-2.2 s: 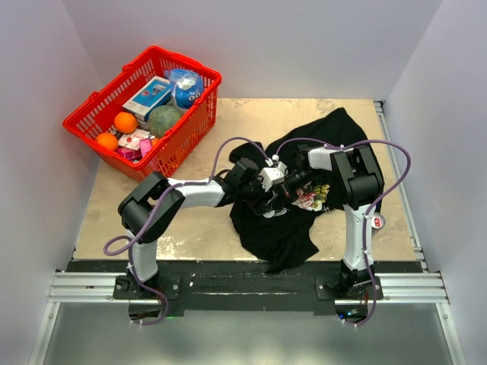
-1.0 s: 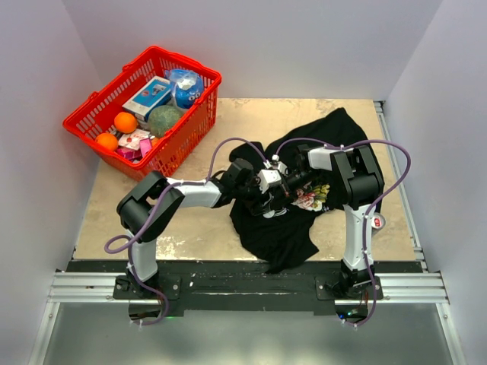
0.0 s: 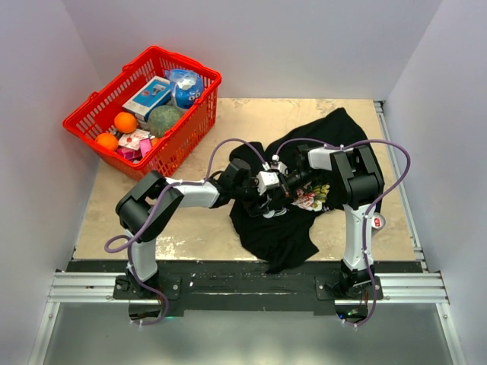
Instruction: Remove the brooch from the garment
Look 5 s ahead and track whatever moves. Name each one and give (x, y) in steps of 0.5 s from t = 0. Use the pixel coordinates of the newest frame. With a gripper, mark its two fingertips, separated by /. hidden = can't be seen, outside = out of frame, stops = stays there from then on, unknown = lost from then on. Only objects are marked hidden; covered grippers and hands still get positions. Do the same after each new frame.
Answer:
round white brooch: hidden hidden (269, 214) (268, 202) (269, 188) hidden (260, 144) (253, 148) (252, 150) (251, 152) (243, 157)
robot's left gripper: (264, 198)/(268, 213) (266, 198)/(271, 211) (265, 198)/(270, 212) (252, 175)/(258, 187) (241, 155)/(249, 167) (236, 139)/(246, 150) (239, 144)/(245, 154) (243, 147)/(247, 155) (246, 149)/(248, 155) (249, 152)/(250, 154) (247, 156)/(247, 156)
robot's right gripper: (270, 210)/(271, 210) (270, 210)/(271, 210) (270, 210)/(271, 210) (270, 196)/(271, 195) (268, 172)/(269, 172) (271, 154)/(271, 154) (261, 142)/(261, 142) (255, 146)/(255, 145) (254, 147)/(254, 146) (254, 148)/(254, 148) (254, 150)/(258, 144)

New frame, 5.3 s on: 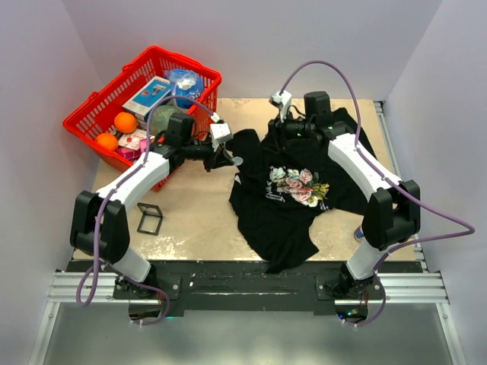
robot's right gripper: (259, 146)/(265, 137) (246, 162)/(249, 149) (240, 162)/(243, 149) (237, 161)/(240, 148) (235, 162)/(238, 149) (236, 160)/(238, 149) (237, 162)/(239, 151) (237, 162)/(239, 151) stops

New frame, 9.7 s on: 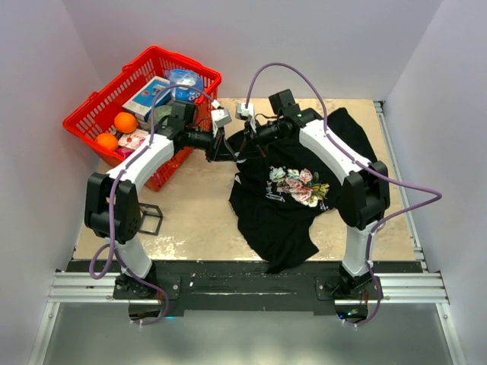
round white brooch: (240, 157) (242, 152) (243, 150) (243, 148) (242, 149) (242, 152) (245, 149) stops
robot's left gripper: (238, 159)/(238, 159) (241, 153)/(241, 153) (241, 149)/(241, 149) stops
robot's right gripper: (239, 157)/(239, 156) (240, 153)/(240, 153) (240, 150)/(240, 149) (240, 150)/(240, 146) (239, 151)/(241, 144) (240, 153)/(241, 145) (239, 162)/(239, 155) (251, 156)/(251, 147) (251, 151)/(251, 147) (249, 148)/(249, 148) (251, 146)/(251, 146)

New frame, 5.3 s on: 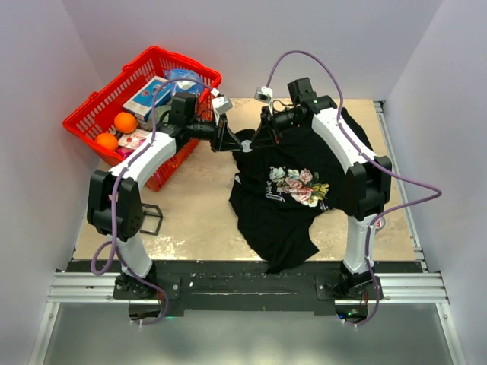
round white brooch: (247, 146) (247, 146) (247, 146) (247, 146) (247, 147) (248, 147) (248, 143) (248, 139) (248, 144) (245, 152) (237, 156)
robot's left gripper: (243, 147)/(244, 147) (243, 146)/(243, 147) (243, 146)/(243, 146) (243, 146)/(243, 147) (243, 147)/(243, 147) (246, 146)/(246, 146) (245, 142)/(245, 142) (245, 137)/(245, 137) (248, 142)/(248, 143) (242, 150)/(242, 151) (225, 164)/(225, 165)
robot's right gripper: (250, 146)/(251, 143) (247, 148)/(248, 140) (243, 149)/(244, 144) (243, 147)/(244, 144) (245, 147)/(245, 145) (246, 146)/(246, 145) (244, 142)/(245, 141) (243, 136)/(244, 135) (236, 121)/(239, 114) (271, 116)/(287, 103) (277, 138)/(296, 128)

